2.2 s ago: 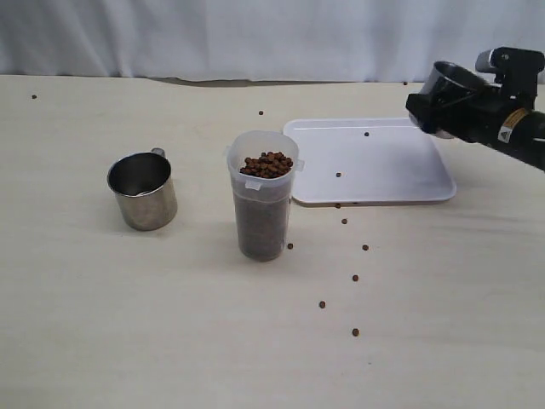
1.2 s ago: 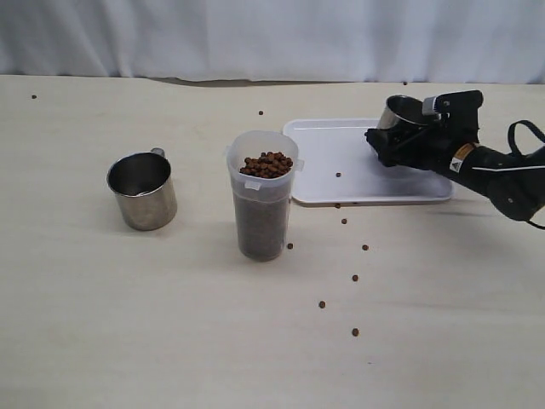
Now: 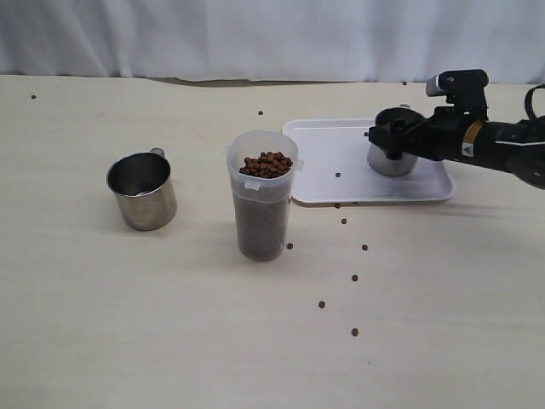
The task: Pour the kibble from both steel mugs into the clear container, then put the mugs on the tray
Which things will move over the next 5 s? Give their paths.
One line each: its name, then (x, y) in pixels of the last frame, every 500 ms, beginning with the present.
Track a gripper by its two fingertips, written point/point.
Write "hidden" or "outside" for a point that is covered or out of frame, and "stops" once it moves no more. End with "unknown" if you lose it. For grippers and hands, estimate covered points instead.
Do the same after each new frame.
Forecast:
steel mug: (396, 142) (384, 147) stops
robot's right gripper: (375, 132)/(410, 127) (371, 124)/(406, 118) (377, 84)/(414, 80) (382, 87)/(419, 94) (385, 97)/(400, 103) (442, 96)/(446, 96) (472, 180)/(476, 179) (523, 180)/(527, 180) outside outside outside

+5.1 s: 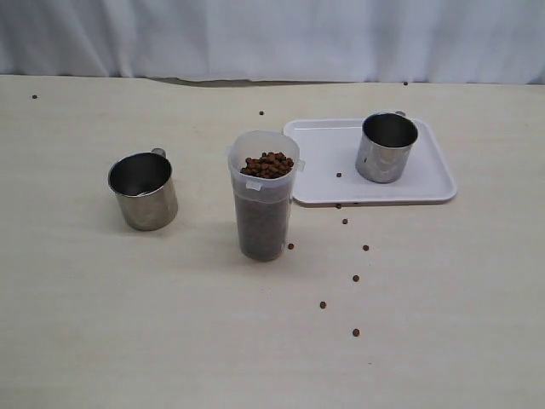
steel mug: (143, 191) (143, 191) (143, 191) (143, 191) (143, 191) (143, 191) (146, 192) (151, 193) (158, 171) (179, 105) (220, 83)
robot's left gripper: outside outside outside outside (19, 201)/(19, 201) (104, 211)/(114, 218) (125, 182)/(154, 212) (159, 171)/(184, 202) (156, 168)/(180, 193) (177, 79)/(197, 105) (242, 73)/(255, 99)

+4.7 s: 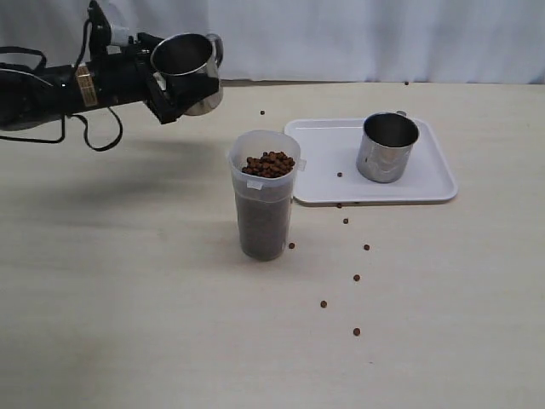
steel mug: (189, 74) (241, 90) (275, 103) (288, 108) (295, 110) (297, 115) (293, 122) (287, 130) (292, 128) (300, 124) (306, 115)
robot's left gripper: (204, 53)/(221, 79) (258, 76)/(269, 100) (297, 84)/(307, 110) (304, 89)/(316, 113) (313, 90)/(322, 115) (312, 102)/(317, 130) (315, 106)/(317, 135) (306, 121)/(306, 150) (306, 118)/(305, 147) (319, 117)/(317, 146) (327, 103)/(327, 134)

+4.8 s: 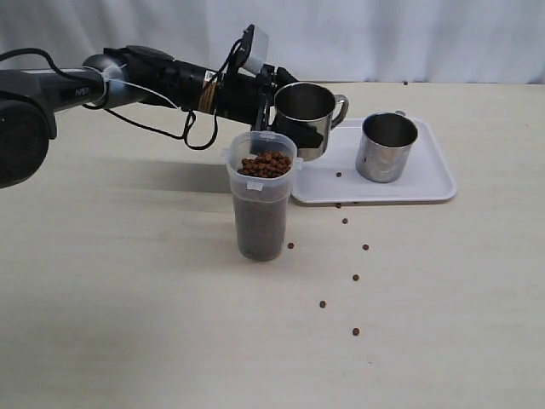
steel mug: (386, 147) (386, 147) (386, 147) (386, 147) (387, 147) (391, 146) (396, 146) (399, 148) stops
steel mug: (305, 121) (312, 114) (328, 129) (331, 128) (339, 133) (343, 128) (345, 128) (343, 139) (342, 147) (341, 151) (341, 154)
robot's left gripper: (327, 106)/(326, 136) (331, 93)/(332, 124) (351, 112)/(351, 145) (354, 108)/(356, 142) (360, 115)/(363, 148) (363, 109)/(370, 141) (362, 105)/(373, 135) (362, 113)/(373, 142) (359, 125)/(370, 154) (358, 134)/(368, 163) (358, 134)/(368, 163)

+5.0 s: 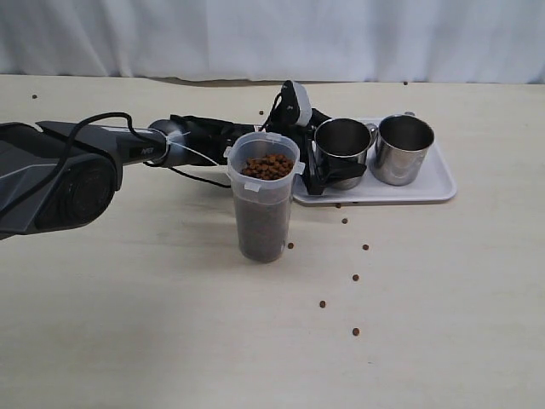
robot's left gripper: (358, 134)/(368, 163) (363, 134)/(370, 164) (358, 133)/(366, 162) (357, 134)/(367, 167) (360, 128)/(370, 162) (366, 124)/(371, 160) (368, 102)/(370, 139) (333, 90)/(337, 122) (330, 87)/(333, 119) (326, 83)/(328, 116) (326, 82)/(328, 118)

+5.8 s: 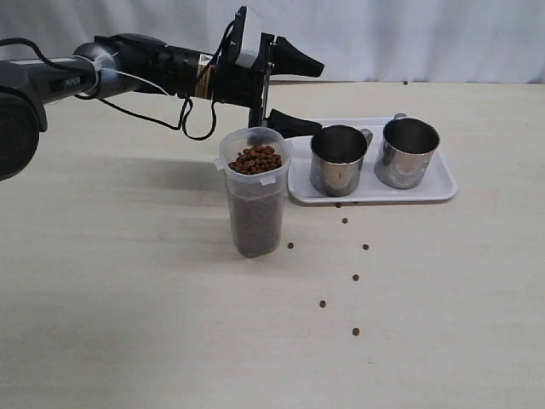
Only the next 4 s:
robot's left gripper: (329, 77)/(325, 123) (307, 82)/(305, 109) (208, 10)/(209, 10) outside outside outside outside outside outside

